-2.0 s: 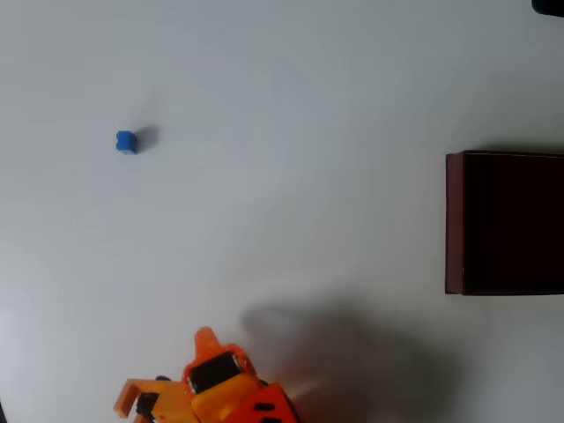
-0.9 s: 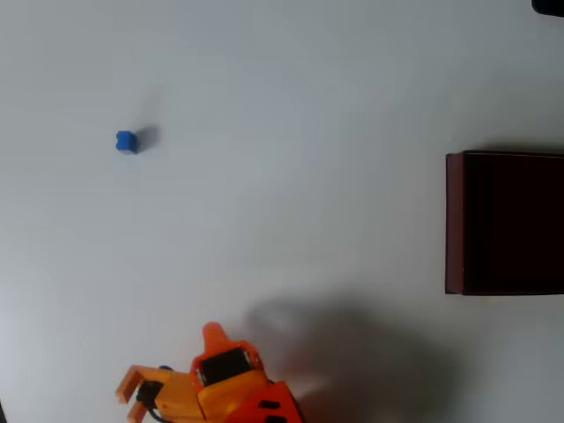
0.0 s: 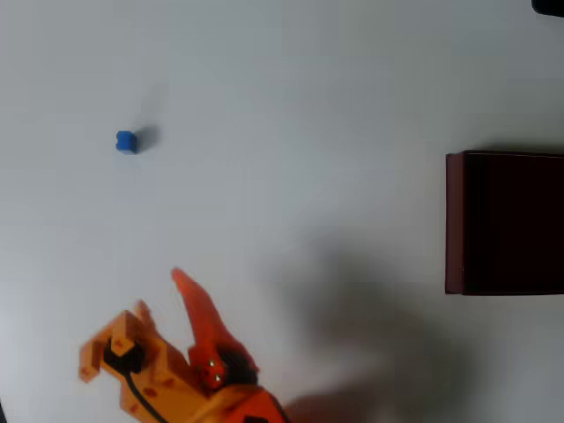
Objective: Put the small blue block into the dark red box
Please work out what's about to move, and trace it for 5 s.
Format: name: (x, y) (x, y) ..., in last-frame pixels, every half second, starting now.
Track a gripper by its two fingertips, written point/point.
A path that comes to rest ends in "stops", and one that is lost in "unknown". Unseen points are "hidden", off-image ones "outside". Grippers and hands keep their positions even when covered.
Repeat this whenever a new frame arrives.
gripper: (141, 299)/(170, 273) (38, 194)/(97, 156) (60, 113)/(125, 81) (144, 165)/(207, 144) (79, 158)/(135, 133) (74, 145)/(128, 116) (87, 142)/(140, 114) (102, 151)/(153, 124) (93, 148)/(143, 122) (96, 145)/(145, 120) (91, 151)/(139, 126)

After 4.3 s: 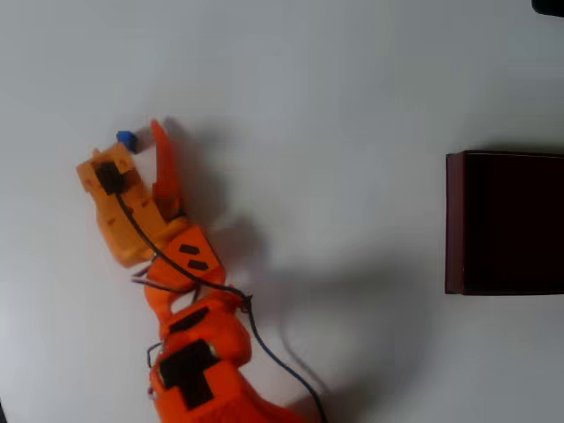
small blue block: (126, 142) (126, 142) (126, 142) (122, 142) (114, 144) (100, 149) (117, 156) (127, 160) hidden hidden hidden
gripper: (95, 145)/(144, 119) (89, 153)/(136, 127) (91, 151)/(136, 127) (90, 148)/(126, 130) (90, 146)/(104, 139) (92, 148)/(97, 145) (90, 137)/(96, 133) (176, 180)/(181, 175) (396, 256)/(403, 252) (499, 252)/(506, 250) (519, 243)/(549, 232)

